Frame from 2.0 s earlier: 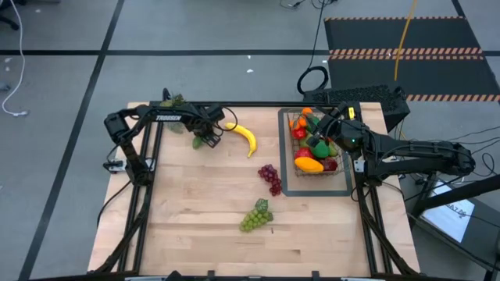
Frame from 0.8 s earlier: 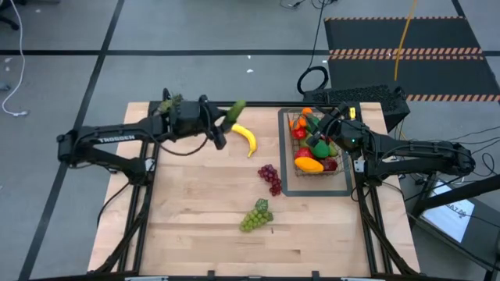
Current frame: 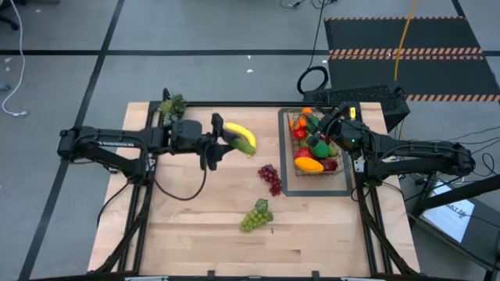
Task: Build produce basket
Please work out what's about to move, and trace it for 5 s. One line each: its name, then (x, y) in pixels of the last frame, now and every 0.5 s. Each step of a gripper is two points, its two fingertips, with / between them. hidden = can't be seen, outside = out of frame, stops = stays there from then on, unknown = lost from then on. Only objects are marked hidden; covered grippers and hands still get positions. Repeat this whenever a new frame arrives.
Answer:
green cucumber: (240, 145) (240, 151) (240, 146) (241, 141) (242, 138) (244, 136) (245, 133) (252, 140) (260, 146) (262, 144) (265, 140)
robot's left gripper: (240, 137)/(239, 146) (240, 142)/(237, 150) (240, 142)/(238, 151) (240, 140)/(242, 150) (240, 145)/(243, 152) (239, 136)/(242, 145) (245, 131)/(248, 141) (252, 136)/(254, 145) (260, 143)/(261, 152) (261, 141)/(262, 152) (248, 129)/(253, 147)
robot's right gripper: (305, 115)/(314, 106) (305, 116)/(314, 107) (305, 115)/(314, 107) (302, 115)/(310, 105) (297, 114)/(304, 103) (278, 125)/(282, 113) (266, 135)/(269, 123) (264, 146)/(265, 133) (264, 149)/(265, 133) (263, 146)/(264, 138) (267, 138)/(269, 130)

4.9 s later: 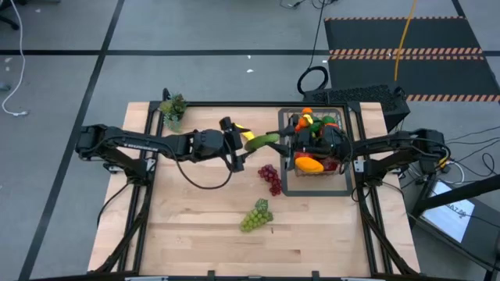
green cucumber: (262, 141) (280, 136) (318, 146) (340, 149) (339, 148) (334, 148) stops
robot's left gripper: (251, 131)/(256, 149) (238, 122)/(245, 140) (236, 121)/(243, 139) (236, 121)/(243, 139) (236, 121)/(243, 139) (238, 126)/(245, 144) (238, 127)/(245, 145) (238, 128)/(242, 147) (237, 123)/(239, 141) (238, 116)/(238, 133) (235, 119)/(234, 134)
robot's right gripper: (265, 142)/(266, 134) (283, 132)/(284, 126) (312, 134)/(315, 130) (334, 138)/(339, 134) (329, 135)/(334, 131) (324, 134)/(331, 128) (321, 127)/(330, 118) (304, 128)/(313, 118) (288, 128)/(295, 115) (301, 124)/(308, 112) (301, 123)/(309, 111)

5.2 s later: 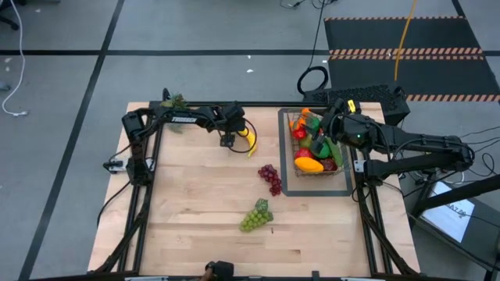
yellow banana: (245, 135) (246, 135) (252, 134) (256, 127) (256, 122) (253, 129) (251, 129) (251, 125) (252, 124) (253, 119) (254, 109)
robot's left gripper: (234, 120)/(233, 135) (234, 123)/(233, 134) (237, 125)/(236, 131) (240, 117)/(240, 124) (239, 110)/(241, 118) (240, 113)/(240, 122) (243, 110)/(241, 118) (245, 107)/(243, 113) stops

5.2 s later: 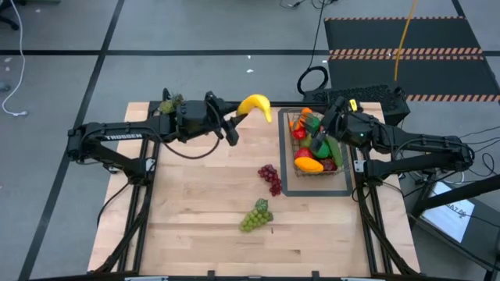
yellow banana: (255, 105) (252, 106) (253, 114) (256, 119) (268, 134) (269, 136) (283, 133) (298, 130) (312, 127) (313, 136) (313, 145)
robot's left gripper: (242, 106)/(247, 114) (245, 117)/(249, 122) (246, 124)/(251, 128) (247, 124)/(251, 131) (255, 133)/(258, 141) (256, 133)/(259, 141) (243, 123)/(250, 141) (229, 121)/(237, 138) (226, 113)/(235, 130) (226, 113)/(234, 130) (229, 109)/(236, 127)
robot's right gripper: (300, 120)/(308, 108) (298, 122)/(305, 109) (297, 119)/(305, 106) (274, 131)/(277, 116) (259, 134)/(262, 118) (258, 134)/(260, 125) (262, 133)/(264, 124) (273, 129)/(276, 123) (303, 137)/(308, 132) (315, 146)/(321, 142) (313, 147)/(321, 142)

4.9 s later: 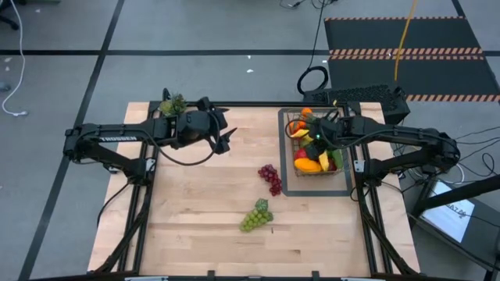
yellow banana: (313, 144) (312, 152) stops
robot's left gripper: (229, 110)/(236, 128) (228, 104)/(236, 121) (231, 108)/(238, 126) (234, 129)/(238, 147) (239, 152)/(240, 171) (237, 150)/(239, 169) (237, 153)/(241, 171) (242, 152)/(245, 171) stops
robot's right gripper: (313, 147)/(320, 143) (310, 143)/(320, 137) (299, 135)/(307, 128) (283, 126)/(288, 117) (278, 166)/(279, 156) (277, 203)/(276, 191) (272, 218)/(271, 207) (270, 216)/(269, 207) (269, 215)/(269, 209) stops

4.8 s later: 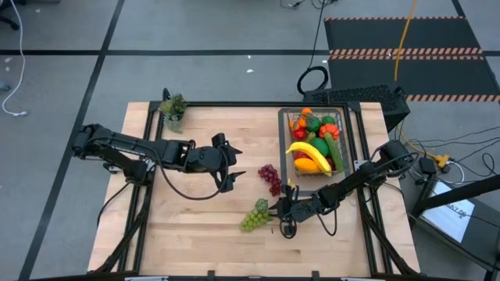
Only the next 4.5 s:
green grape bunch: (256, 217) (255, 216) (257, 212) (264, 202) (273, 187) (293, 171) (301, 168) (298, 172) (292, 175) (291, 176)
robot's left gripper: (242, 153)/(245, 172) (242, 154)/(245, 173) (242, 154)/(245, 173) (243, 154)/(246, 173) (243, 155)/(246, 174) (243, 155)/(246, 174) (243, 156)/(246, 175) (243, 167)/(244, 187) (241, 176)/(242, 196) (240, 177)/(241, 197)
robot's right gripper: (268, 214)/(268, 209) (266, 213)/(265, 211) (265, 211)/(265, 211) (271, 199)/(271, 199) (281, 183)/(281, 183) (301, 166)/(301, 166) (311, 159)/(311, 159) (306, 164)/(306, 164) (298, 170)/(298, 170) (298, 170)/(298, 170)

